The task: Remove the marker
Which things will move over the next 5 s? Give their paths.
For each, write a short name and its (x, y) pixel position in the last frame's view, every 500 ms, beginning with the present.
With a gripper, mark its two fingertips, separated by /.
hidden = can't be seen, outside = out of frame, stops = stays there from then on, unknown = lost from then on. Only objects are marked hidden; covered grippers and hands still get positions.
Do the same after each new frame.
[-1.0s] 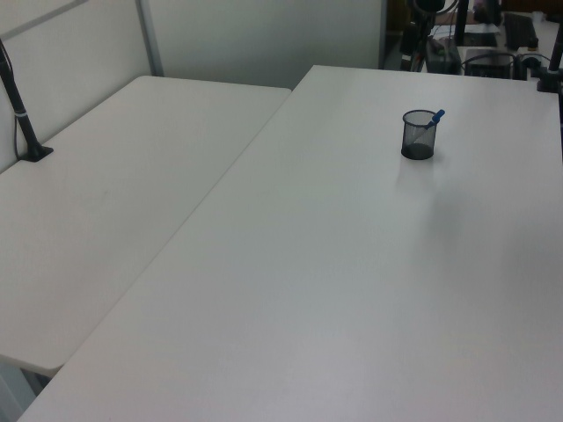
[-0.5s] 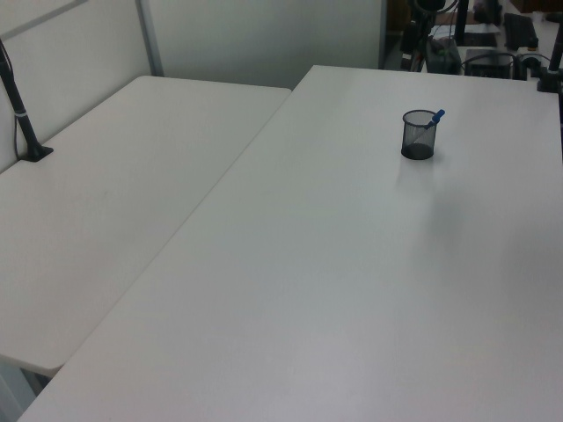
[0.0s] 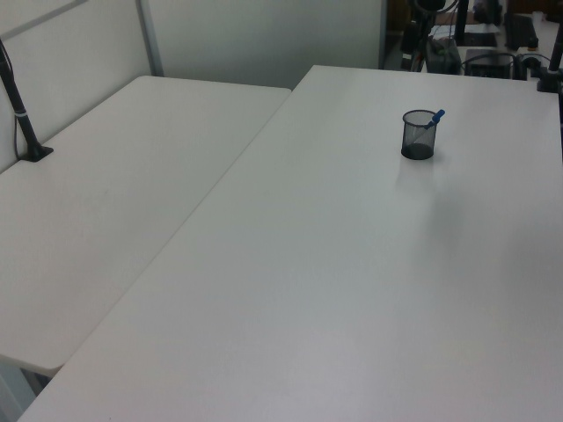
blue and white marker: (425, 130) (425, 130) (425, 130) (425, 130) (423, 131) (416, 86) (440, 73) (467, 102) (453, 150) (447, 169) (443, 179)
black mesh pen holder: (419, 134) (419, 134) (419, 134) (419, 134) (418, 135) (404, 131) stops
gripper: (418, 52)/(406, 69) (444, 46)/(447, 65) (441, 79)/(442, 101) (440, 105)/(440, 122) (440, 115)/(440, 120) (435, 71)/(434, 75) (460, 50)/(460, 53) (484, 73)/(485, 75) (464, 124)/(465, 127) (456, 143)/(456, 146) (451, 153)/(452, 157)

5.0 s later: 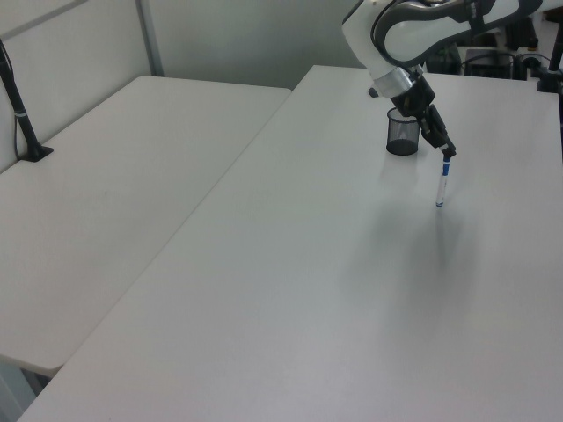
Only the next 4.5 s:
blue and white marker: (443, 179) (443, 182) (439, 184) (435, 188) (413, 190) (403, 197) stops
gripper: (451, 153)/(452, 156) (451, 158)/(451, 161) (447, 158)/(447, 162) (420, 169)/(418, 173) (392, 173)/(390, 177) (385, 176)/(378, 188) (382, 142)/(367, 162) (407, 77)/(390, 94) (439, 44)/(421, 60) (427, 42)/(413, 58)

